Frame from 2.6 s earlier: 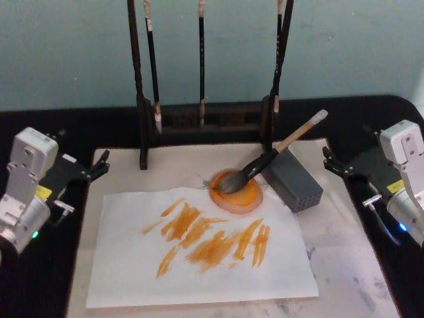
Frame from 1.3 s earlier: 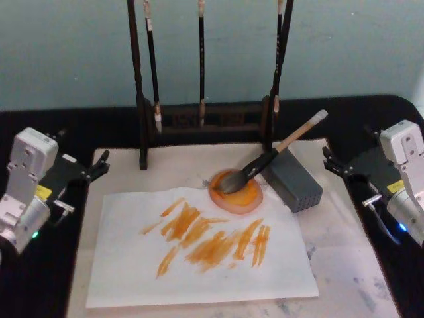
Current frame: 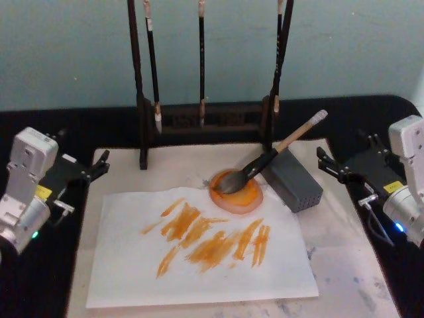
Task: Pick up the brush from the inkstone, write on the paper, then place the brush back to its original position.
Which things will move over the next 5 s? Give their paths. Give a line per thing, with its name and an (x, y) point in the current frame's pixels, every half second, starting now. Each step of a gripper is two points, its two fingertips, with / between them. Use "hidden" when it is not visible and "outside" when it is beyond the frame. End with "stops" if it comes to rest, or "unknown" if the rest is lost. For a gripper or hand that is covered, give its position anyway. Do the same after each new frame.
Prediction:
robot's right gripper: (319, 148)/(357, 129) (313, 142)/(344, 142) (310, 127)/(333, 140) (306, 115)/(325, 134) (299, 114)/(317, 134) (294, 116)/(312, 135) (292, 116)/(310, 134) (291, 114)/(310, 132) (292, 115)/(309, 131) (297, 120)/(305, 127) (300, 122)/(303, 126)

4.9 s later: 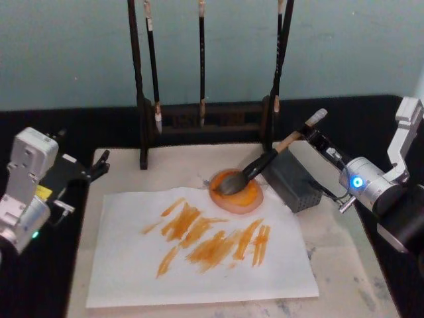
large calligraphy brush: (268, 156) (267, 154) (265, 141) (255, 138) (234, 145) (208, 154) (184, 168) (167, 178) (165, 189) (168, 192) (171, 187)
robot's right gripper: (300, 122)/(303, 126) (300, 122)/(303, 125) (295, 101)/(298, 104) (275, 90)/(280, 91) (245, 93)/(251, 91) (210, 102)/(215, 99) (180, 121)/(185, 117) (161, 131)/(166, 126) (158, 141)/(163, 136) (160, 145)/(165, 140) (165, 140)/(170, 136)

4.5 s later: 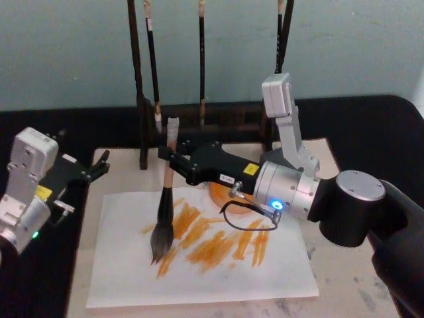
large calligraphy brush: (168, 192) (171, 187) (180, 180) (188, 175) (198, 168) (214, 153) (229, 138) (246, 127) (267, 131) (270, 137) (269, 144)
robot's right gripper: (160, 145)/(165, 140) (165, 140)/(170, 136) (174, 135)/(179, 131) (184, 129)/(189, 125) (192, 126)/(197, 121) (197, 121)/(203, 116) (219, 93)/(225, 90) (266, 79)/(271, 79) (292, 87)/(297, 88) (302, 96)/(306, 99) (298, 106)/(302, 109)

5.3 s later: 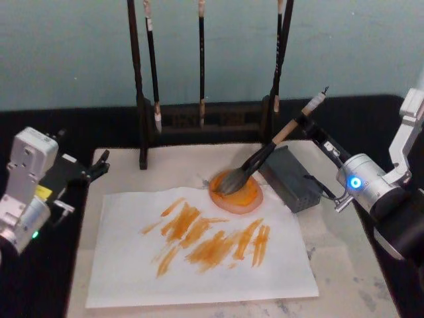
robot's right gripper: (297, 109)/(301, 112) (298, 113)/(301, 116) (301, 110)/(305, 114) (302, 112)/(306, 115) (303, 115)/(307, 118) (303, 115)/(307, 119) (299, 111)/(309, 121) (295, 107)/(314, 125) (295, 107)/(314, 126) (306, 115)/(324, 133) (315, 123)/(339, 136)

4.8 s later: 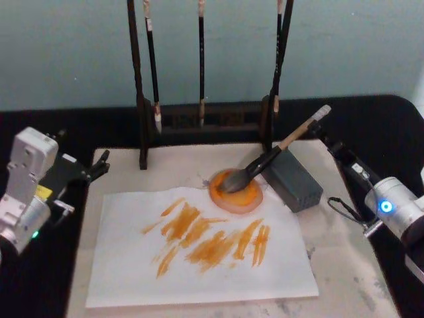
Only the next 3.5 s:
robot's right gripper: (315, 122)/(334, 140) (308, 123)/(345, 123) (295, 141)/(336, 129) (294, 145)/(335, 132) stops

